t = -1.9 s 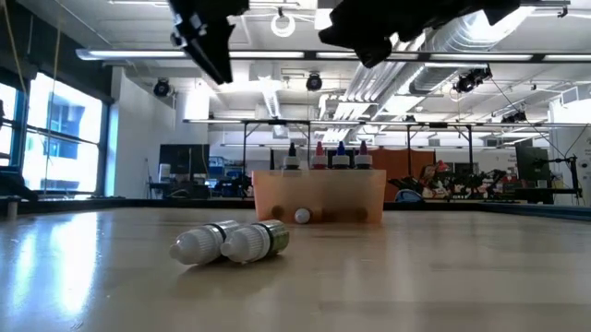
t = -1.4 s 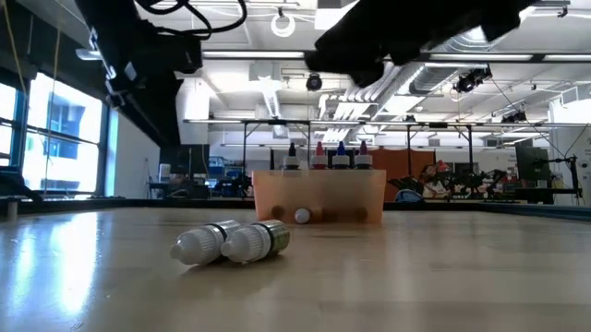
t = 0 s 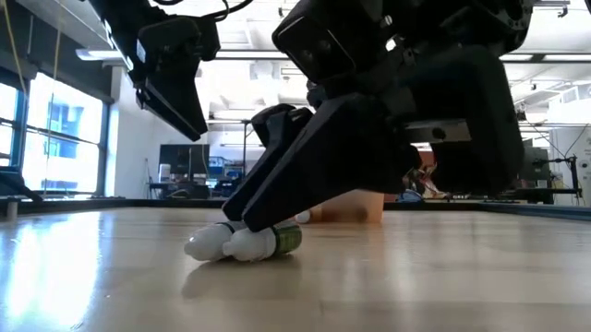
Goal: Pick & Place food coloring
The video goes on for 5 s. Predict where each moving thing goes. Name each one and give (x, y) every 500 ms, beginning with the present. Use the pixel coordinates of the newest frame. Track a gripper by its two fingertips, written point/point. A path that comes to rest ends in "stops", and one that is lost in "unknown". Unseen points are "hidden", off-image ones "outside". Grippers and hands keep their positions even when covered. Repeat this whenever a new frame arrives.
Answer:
green-label food coloring bottle: (263, 242) (268, 238) (269, 236) (284, 210) (315, 166) (338, 155) (340, 204) (340, 214) stops
purple-label food coloring bottle: (218, 241) (215, 238) (217, 236) (220, 235) (225, 235) (229, 235) (228, 235) stops
robot's left gripper: (199, 136)/(205, 130) (200, 136)/(206, 130) (200, 135)/(207, 130) (200, 136)/(206, 131) (199, 136)/(205, 131) (202, 135)/(207, 129) (201, 135)/(206, 128) (218, 131)/(226, 121) (246, 179)/(260, 172) (280, 204)/(299, 196) (307, 211)/(328, 205)
robot's right gripper: (273, 266)/(253, 252) (262, 205)/(244, 196) (291, 233)/(276, 227) (281, 254)/(267, 246) (288, 163)/(281, 160) (339, 160)/(339, 157) (328, 155)/(328, 150) (317, 134)/(316, 134) (357, 172)/(358, 166) stops

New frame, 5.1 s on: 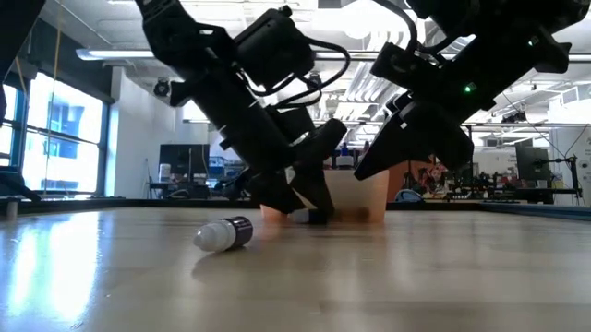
purple-label food coloring bottle: (223, 234) (223, 234) (223, 234) (223, 234) (223, 234) (223, 234) (223, 234) (223, 234) (223, 234) (223, 234) (203, 235)
dark-label food coloring bottle: (307, 217) (307, 217) (319, 182) (321, 177) (323, 173) (326, 185) (328, 200) (328, 208) (328, 208) (328, 208) hidden
robot's left gripper: (307, 218)/(329, 213) (305, 224)/(319, 226) (321, 188)/(328, 188) (310, 154)/(316, 155) (322, 175)/(329, 176) (331, 183)/(337, 184) (326, 172)/(337, 173) (236, 98)/(240, 102) (177, 88)/(179, 83) (169, 92)/(168, 84) (169, 92)/(169, 84)
robot's right gripper: (357, 175)/(358, 169) (358, 176)/(358, 170) (358, 176)/(359, 170) (378, 191)/(371, 190) (378, 189)/(370, 189) (378, 189)/(370, 189) (376, 187)/(369, 187) (358, 163)/(351, 165) (309, 21)/(293, 35) (199, 152)/(189, 152) (223, 255)/(209, 247)

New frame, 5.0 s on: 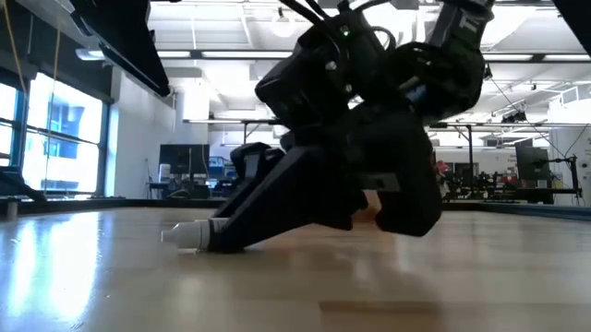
purple-label food coloring bottle: (203, 235) (214, 225) (304, 149) (348, 194) (350, 211) (346, 212) stops
dark-label food coloring bottle: hidden (328, 208) (328, 208) (326, 209) (321, 211) (316, 212) (311, 213) stops
robot's left gripper: (169, 92)/(169, 84) (170, 92)/(169, 84) (175, 90)/(175, 83) (177, 89)/(178, 81) (142, 27)/(141, 21) (144, 19)/(127, 2) (126, 29)/(105, 13) (132, 69)/(112, 58) stops
robot's right gripper: (223, 255)/(209, 247) (208, 244)/(202, 243) (296, 125)/(294, 124) (348, 169)/(347, 163) (371, 63)/(366, 61) (442, 42)/(436, 45) (490, 6)/(479, 13) (480, 54)/(470, 59) stops

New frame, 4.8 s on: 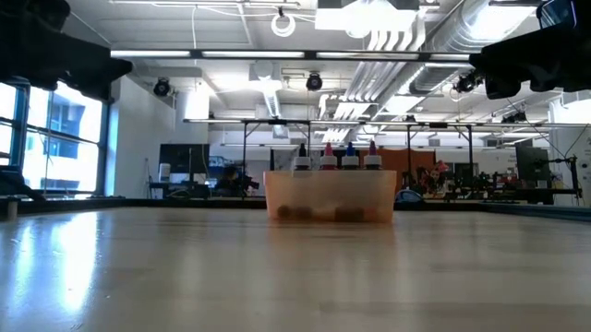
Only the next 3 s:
robot's left gripper: (129, 70)/(109, 59) (128, 61)/(108, 48) (134, 65)/(116, 53) (145, 73)/(133, 64) stops

